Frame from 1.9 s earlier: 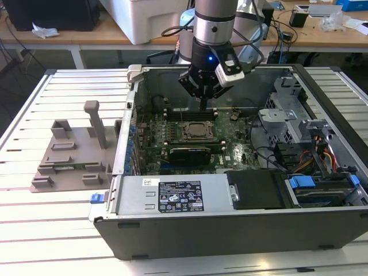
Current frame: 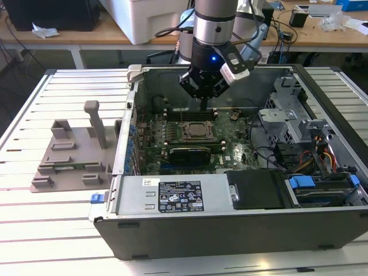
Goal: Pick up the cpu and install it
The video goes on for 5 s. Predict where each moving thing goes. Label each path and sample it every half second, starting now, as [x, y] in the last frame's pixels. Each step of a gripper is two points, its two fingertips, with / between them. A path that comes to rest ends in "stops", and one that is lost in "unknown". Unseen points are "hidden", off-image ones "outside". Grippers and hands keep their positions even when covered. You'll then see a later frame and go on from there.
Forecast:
gripper: [202, 109]/[202, 109] [202, 109]/[202, 109] [202, 109]/[202, 109] [202, 109]/[202, 109] [202, 109]/[202, 109] [200, 109]/[200, 109] [196, 109]/[196, 109] [193, 109]/[193, 109] [191, 109]/[190, 109] [189, 109]/[188, 109] [187, 109]/[186, 109]

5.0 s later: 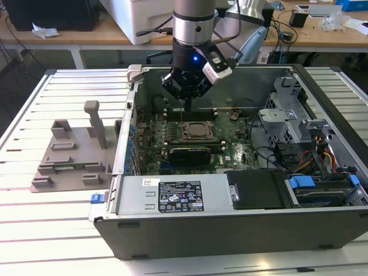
metal CPU socket lever: [181, 116] [181, 116] [181, 116] [181, 116] [181, 116] [181, 116] [182, 115] [183, 115] [187, 116] [191, 116] [194, 117]
gripper: [187, 109]/[186, 109] [184, 109]/[184, 109] [181, 109]/[180, 109] [177, 108]/[177, 108] [175, 105]/[175, 105] [175, 103]/[175, 103] [175, 102]/[175, 102] [179, 102]/[178, 102] [181, 103]/[181, 103] [184, 103]/[184, 103] [185, 103]/[184, 103]

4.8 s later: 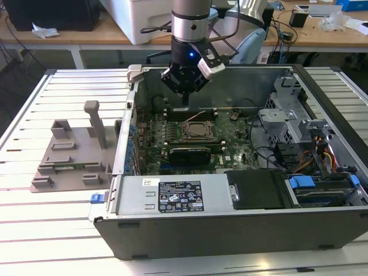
gripper: [185, 103]/[184, 103] [185, 103]/[184, 103] [185, 103]/[184, 103] [185, 104]/[184, 104] [184, 107]/[184, 107] [184, 108]/[184, 108] [184, 111]/[184, 111] [184, 114]/[184, 114] [184, 116]/[184, 116] [185, 116]/[185, 116] [188, 117]/[188, 117]

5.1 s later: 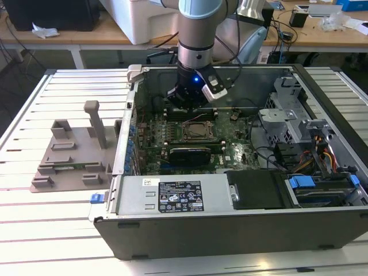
gripper: [189, 117]/[188, 117] [192, 118]/[192, 118] [195, 118]/[195, 118] [198, 119]/[198, 119] [199, 119]/[199, 119] [200, 120]/[199, 120] [200, 121]/[200, 121] [200, 120]/[200, 120] [201, 118]/[200, 118] [201, 121]/[201, 121] [202, 125]/[202, 125]

